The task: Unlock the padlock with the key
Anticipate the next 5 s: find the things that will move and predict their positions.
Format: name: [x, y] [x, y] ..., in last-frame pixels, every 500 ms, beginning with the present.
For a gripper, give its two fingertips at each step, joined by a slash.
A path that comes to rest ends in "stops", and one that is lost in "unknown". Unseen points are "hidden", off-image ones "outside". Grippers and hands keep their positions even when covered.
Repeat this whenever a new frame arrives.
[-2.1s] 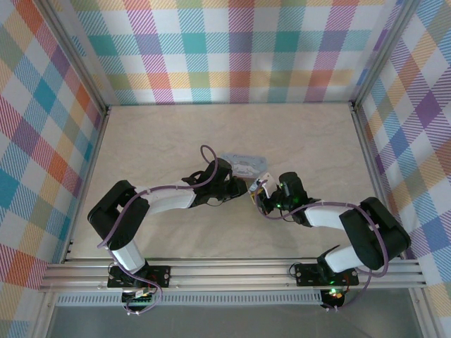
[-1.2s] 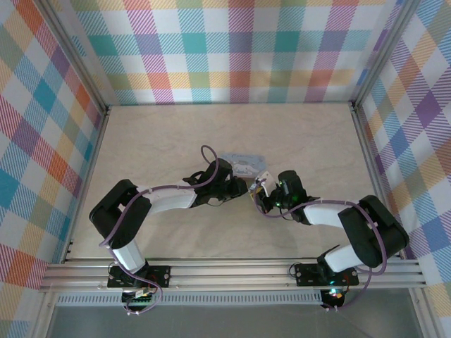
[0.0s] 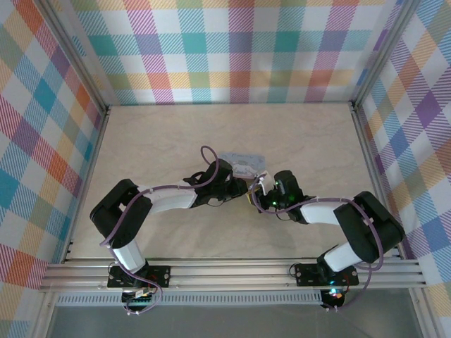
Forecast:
robot's left gripper: [241, 192]/[247, 189] [235, 196]/[244, 191] [225, 202]/[234, 195] [228, 195]/[235, 189] [235, 197]/[240, 191] [240, 196]/[245, 190] [238, 198]/[243, 192] [239, 196]/[244, 190] [243, 193]/[246, 190] [244, 192]/[245, 191] [241, 193]/[242, 192]
robot's right gripper: [248, 195]/[248, 195] [248, 197]/[248, 197] [247, 201]/[247, 201] [245, 201]/[245, 201] [244, 201]/[244, 202] [245, 201]/[245, 201] [245, 201]/[245, 202] [245, 201]/[245, 201] [244, 200]/[244, 200] [247, 199]/[250, 200] [255, 183]/[273, 180]

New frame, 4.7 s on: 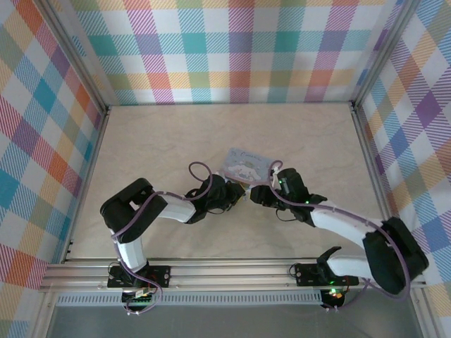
robot's left gripper: [244, 193]/[245, 191] [239, 194]/[240, 192] [240, 192]/[241, 190] [240, 191]/[241, 190] [240, 191]/[241, 190] [240, 192]/[241, 190] [240, 191]/[241, 190] [240, 190]/[241, 188] [240, 190]/[241, 188] [239, 192]/[241, 188] [231, 190]/[238, 182]
robot's right gripper: [250, 194]/[257, 195] [260, 183]/[281, 177] [249, 204]/[265, 184] [246, 214]/[254, 195] [241, 207]/[246, 194] [240, 200]/[242, 194] [241, 195]/[241, 195] [241, 193]/[241, 193] [241, 193]/[241, 192] [242, 193]/[242, 193] [247, 197]/[247, 197]

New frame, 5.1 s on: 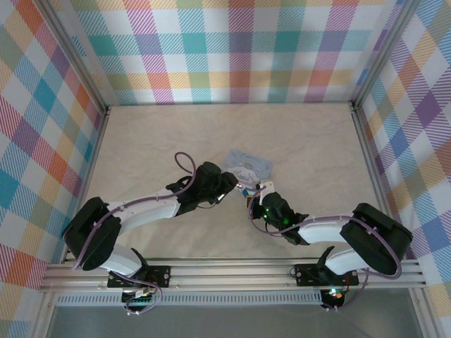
small teal padlock: [245, 192] [251, 193] [255, 193] [256, 194] [254, 196] [252, 198] [250, 202] hidden hidden hidden [245, 203]
small silver key: [247, 199] [252, 200] [255, 200] [255, 200] [253, 202] [252, 204] [250, 208] [248, 210] stops
robot's left gripper: [226, 190]/[235, 181] [202, 176]/[219, 164] [224, 168]/[240, 159] [227, 170]/[241, 162] [221, 174]/[236, 167] [218, 179]/[232, 171] [212, 187]/[226, 179] stops
robot's right gripper: [249, 197]/[249, 197] [255, 198]/[255, 198] [258, 200]/[258, 200] [259, 200]/[260, 201] [259, 197]/[270, 199] [255, 196]/[269, 197] [251, 198]/[263, 197] [244, 198]/[256, 196] [241, 198]/[251, 197] [241, 197]/[248, 196] [242, 197]/[247, 196]

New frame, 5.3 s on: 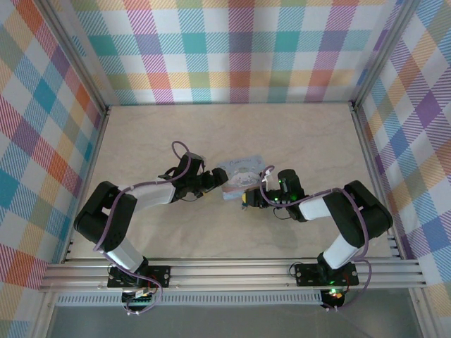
small teal padlock: [245, 203] [245, 203] [246, 203] [249, 203] [253, 200] [256, 198] [258, 193] [257, 193] stops
small silver key: [245, 209] [244, 209] [244, 209] [247, 209] [251, 207] [254, 204] stops
robot's right gripper: [242, 197]/[246, 196] [244, 197]/[247, 196] [246, 197]/[246, 197] [249, 197]/[249, 197] [254, 194]/[254, 194] [258, 192]/[258, 192] [262, 186]/[262, 186] [264, 184]/[264, 184] [257, 188]/[261, 189] stops

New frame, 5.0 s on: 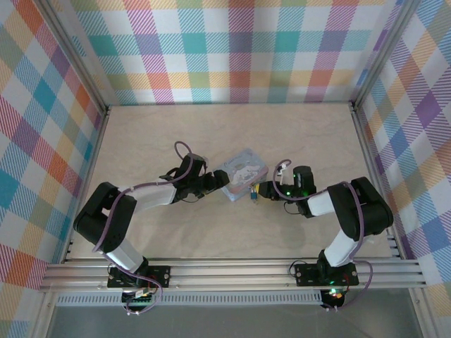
small teal padlock: [254, 194] [253, 194] [252, 195] [251, 194] [251, 193] [250, 191] [254, 194] [263, 205] [271, 215] [275, 220] [275, 221]
small silver key: [255, 201] [256, 201] [254, 202] [251, 201] [249, 199] [248, 196] [250, 200] [259, 211] [267, 222] [271, 227] [272, 228]
robot's left gripper: [211, 189]/[226, 181] [211, 188]/[225, 181] [211, 189]/[225, 181] [211, 188]/[225, 181] [210, 189]/[225, 181] [209, 189]/[223, 181] [208, 190]/[223, 182] [200, 189]/[218, 180] [175, 185]/[197, 175] [169, 192]/[192, 183] [169, 192]/[192, 183]
robot's right gripper: [256, 187]/[261, 187] [252, 189]/[256, 189] [252, 190]/[254, 190] [252, 190]/[254, 191] [251, 192]/[252, 192] [254, 190]/[254, 190] [256, 185]/[256, 185] [265, 180]/[265, 180] [275, 202]/[275, 202] [277, 220]/[277, 220] [276, 213]/[282, 216]

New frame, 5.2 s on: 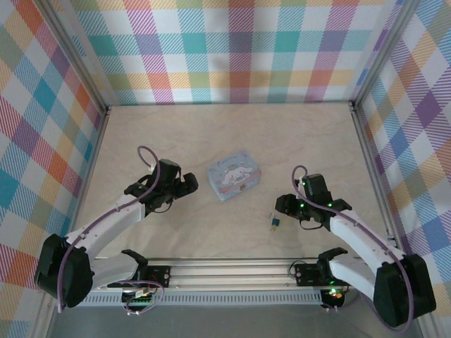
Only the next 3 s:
robot's left gripper: [168, 192]/[191, 182] [143, 180]/[169, 171] [136, 174]/[163, 168] [136, 176]/[162, 172] [143, 171]/[167, 169] [146, 171]/[169, 170] [145, 166]/[168, 165]
robot's right gripper: [277, 205]/[285, 209] [286, 179]/[309, 181] [292, 173]/[317, 172] [294, 166]/[318, 163] [300, 158]/[324, 158] stops

